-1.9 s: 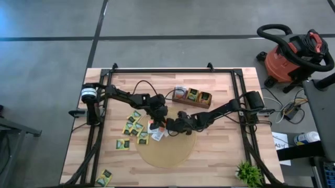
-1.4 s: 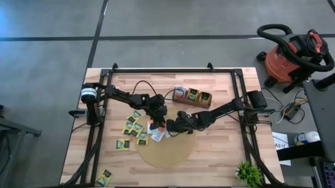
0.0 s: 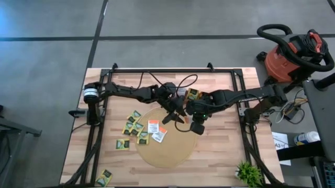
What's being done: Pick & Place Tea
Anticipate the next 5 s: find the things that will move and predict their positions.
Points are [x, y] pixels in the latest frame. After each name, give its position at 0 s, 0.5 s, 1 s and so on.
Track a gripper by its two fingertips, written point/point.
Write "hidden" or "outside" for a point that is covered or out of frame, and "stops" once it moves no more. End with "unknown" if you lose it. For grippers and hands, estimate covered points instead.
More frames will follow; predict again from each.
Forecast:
white and orange tea bag: [187, 118] [187, 118] [188, 117] [191, 114] [194, 110] [196, 106] [197, 104] [196, 100] [182, 93] [180, 91] [180, 91]
robot's left gripper: [187, 119]/[184, 123] [188, 119]/[186, 123] [188, 120]/[188, 121] [187, 118]/[187, 118] [191, 107]/[191, 107] [192, 104]/[192, 104] [193, 102]/[193, 103] [179, 102]/[178, 106] [155, 100]/[156, 103] [152, 102]/[153, 105] [151, 99]/[153, 102]
robot's right gripper: [193, 121]/[193, 121] [193, 121]/[193, 121] [192, 120]/[192, 120] [195, 113]/[198, 109] [197, 110]/[200, 105] [198, 109]/[200, 106] [199, 105]/[199, 105] [201, 102]/[201, 102] [187, 92]/[187, 92] [182, 92]/[182, 92] [180, 92]/[180, 92]

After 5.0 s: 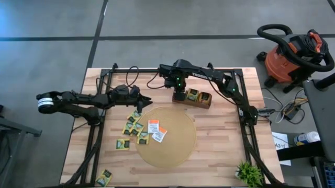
robot's left gripper: [151, 99]/[153, 102] [151, 99]/[152, 102] [151, 99]/[152, 101] [150, 99]/[152, 102] [149, 100]/[151, 103] [150, 110]/[151, 113] [150, 110]/[151, 112] [148, 117]/[149, 119] [148, 114]/[150, 115] [148, 109]/[151, 109] [147, 104]/[150, 103]
robot's right gripper: [180, 92]/[180, 92] [179, 92]/[179, 92] [179, 91]/[179, 91] [179, 90]/[180, 87] [170, 95]/[171, 93] [166, 108]/[168, 106] [170, 124]/[173, 122] [173, 136]/[175, 135] [158, 113]/[160, 112] [160, 99]/[160, 97] [161, 98]/[161, 97]

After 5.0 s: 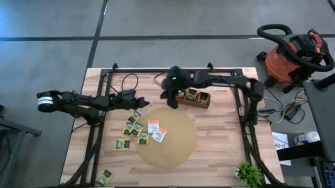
robot's left gripper: [147, 104]/[150, 103] [146, 103]/[149, 102] [147, 97]/[150, 96] [152, 102]/[154, 103] [149, 115]/[150, 117] [127, 132]/[128, 135] [105, 158]/[103, 163] [113, 170]/[111, 174] [108, 175]/[105, 180] [107, 176]/[105, 181] [109, 172]/[107, 177]
robot's right gripper: [161, 98]/[161, 97] [175, 94]/[175, 93] [179, 95]/[180, 95] [181, 106]/[183, 106] [170, 108]/[173, 107] [171, 110]/[174, 109] stops

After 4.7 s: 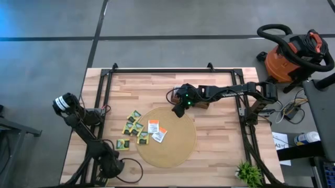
yellow-green tea bag: [103, 179] [103, 179] [103, 179] [103, 180] [103, 180] [103, 180] [103, 180] [114, 157] [119, 148] stops
robot's left gripper: [108, 174]/[106, 179] [108, 173]/[106, 178] [100, 176]/[98, 181] [102, 176]/[100, 181] [102, 175]/[101, 178] [101, 178]/[100, 179] [102, 177]/[102, 177] [111, 152]/[111, 152] [131, 132]/[131, 132] [147, 114]/[147, 114] [127, 127]/[127, 127]
robot's right gripper: [172, 110]/[174, 107] [172, 110]/[175, 107] [172, 109]/[175, 106] [172, 108]/[175, 106] [173, 108]/[175, 106] [173, 109]/[176, 106] [171, 107]/[174, 104] [167, 102]/[170, 98] [184, 91]/[187, 87] [199, 92]/[202, 89] [196, 98]/[199, 95]

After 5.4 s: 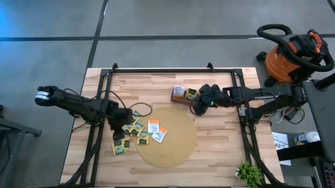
yellow-green tea bag: [119, 148] [119, 148] [119, 148] [119, 149] [119, 149] [120, 147] [121, 145] [135, 131] [157, 108] [168, 98] [173, 96]
robot's left gripper: [121, 134]/[122, 138] [121, 137]/[121, 141] [120, 139]/[120, 143] [121, 139]/[121, 143] [119, 143]/[119, 147] [118, 144]/[118, 146] [120, 144]/[120, 144] [131, 122]/[131, 123] [155, 104]/[155, 104] [172, 98]/[172, 98] [177, 98]/[177, 98]
robot's right gripper: [195, 100]/[197, 98] [195, 102]/[197, 99] [194, 100]/[197, 98] [194, 100]/[197, 98] [194, 100]/[196, 98] [194, 100]/[196, 98] [194, 99]/[196, 98] [183, 100]/[184, 99] [177, 104]/[178, 100] [177, 102]/[178, 98] [178, 99]/[179, 96]

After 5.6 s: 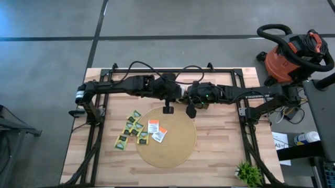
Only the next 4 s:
yellow-green tea bag: [178, 93] [178, 91] [177, 88] [175, 85] [175, 85] [175, 85] [178, 87] [188, 95] [194, 97]
robot's left gripper: [180, 95]/[180, 96] [169, 86]/[171, 91] [167, 87]/[169, 91] [167, 87]/[168, 90] [174, 88]/[175, 91] [174, 87]/[175, 88] [174, 91]/[174, 91] [186, 98]/[186, 98] [192, 98]/[192, 98]
robot's right gripper: [179, 100]/[179, 100] [180, 99]/[180, 99] [177, 90]/[177, 89] [175, 87]/[175, 87] [175, 87]/[175, 87] [175, 88]/[175, 86] [184, 93]/[186, 88] [194, 93]/[196, 87] [196, 96]/[198, 90]

